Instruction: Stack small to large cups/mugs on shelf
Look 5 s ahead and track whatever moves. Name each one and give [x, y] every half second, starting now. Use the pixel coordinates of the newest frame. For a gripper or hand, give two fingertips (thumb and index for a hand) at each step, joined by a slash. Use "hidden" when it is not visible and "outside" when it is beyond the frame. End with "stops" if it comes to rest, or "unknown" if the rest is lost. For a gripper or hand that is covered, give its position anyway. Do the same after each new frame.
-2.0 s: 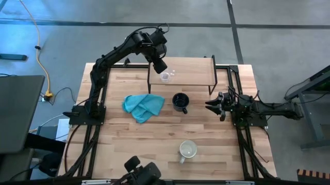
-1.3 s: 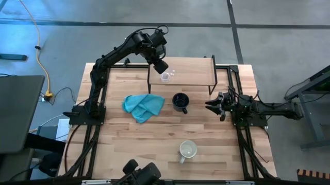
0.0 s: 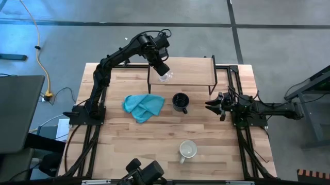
human hand: outside outside [122, 181]/[129, 174] [129, 176]/[137, 167] [129, 175]/[137, 166] [129, 175]/[137, 166] [125, 177]/[133, 168] [119, 180]/[127, 173] [119, 182]/[125, 175] [120, 180]/[127, 172] [122, 177]/[129, 169]
robot's left gripper: [160, 68]/[160, 69] [161, 66]/[161, 67] [162, 64]/[162, 64] [163, 62]/[163, 62] [163, 61]/[163, 61] [164, 61]/[164, 63] [162, 61]/[162, 64] [158, 63]/[160, 66] [156, 65]/[158, 67] [158, 64]/[159, 65] [160, 62]/[160, 62]

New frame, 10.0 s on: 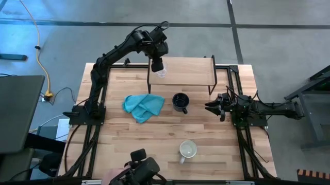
human hand: [121, 177]/[129, 167] [114, 181]/[122, 174] outside outside outside outside outside outside outside outside outside
robot's left gripper: [160, 57]/[161, 62] [157, 51]/[159, 56] [158, 62]/[159, 67] [160, 89]/[160, 95] [157, 98]/[158, 105] [160, 116]/[160, 123] [161, 121]/[162, 127] [159, 115]/[160, 121] [155, 110]/[156, 116] [151, 107]/[153, 113] [152, 109]/[154, 114]
robot's right gripper: [205, 108]/[205, 105] [205, 108]/[205, 105] [205, 109]/[204, 106] [205, 110]/[205, 108] [205, 110]/[205, 108] [205, 110]/[204, 108] [205, 111]/[204, 108] [203, 114]/[203, 111] [203, 113]/[203, 110] [201, 114]/[201, 111] [198, 112]/[198, 108]

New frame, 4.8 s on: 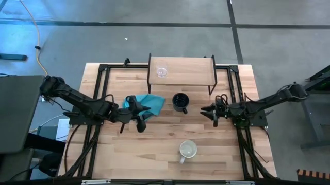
robot's left gripper: [151, 109]/[153, 114] [152, 108]/[154, 113] [160, 101]/[161, 107] [147, 98]/[148, 103] [133, 97]/[134, 101] [130, 96]/[131, 100] stops
robot's right gripper: [200, 112]/[200, 109] [196, 113]/[196, 109] [195, 113]/[195, 110] [195, 112]/[195, 109] [195, 110]/[196, 106] [188, 113]/[189, 109] [180, 114]/[182, 110] [181, 113]/[182, 109] [182, 111]/[182, 107] [183, 109]/[183, 105] [183, 109]/[183, 105]

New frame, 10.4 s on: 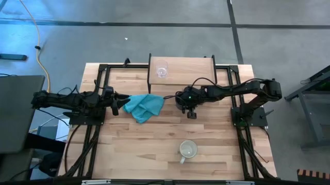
dark blue mug: [183, 101] [181, 103] [182, 104] [182, 105] [182, 97] [182, 89] [181, 83] [181, 78] [181, 74] [181, 72] [180, 71]
robot's right gripper: [182, 107]/[182, 107] [181, 103]/[181, 103] [182, 104]/[182, 104] [182, 106]/[182, 106] [180, 101]/[180, 101] [183, 94]/[183, 94] [183, 85]/[183, 85] [181, 80]/[181, 80] [180, 77]/[180, 77] [180, 74]/[180, 74] [180, 72]/[180, 72]

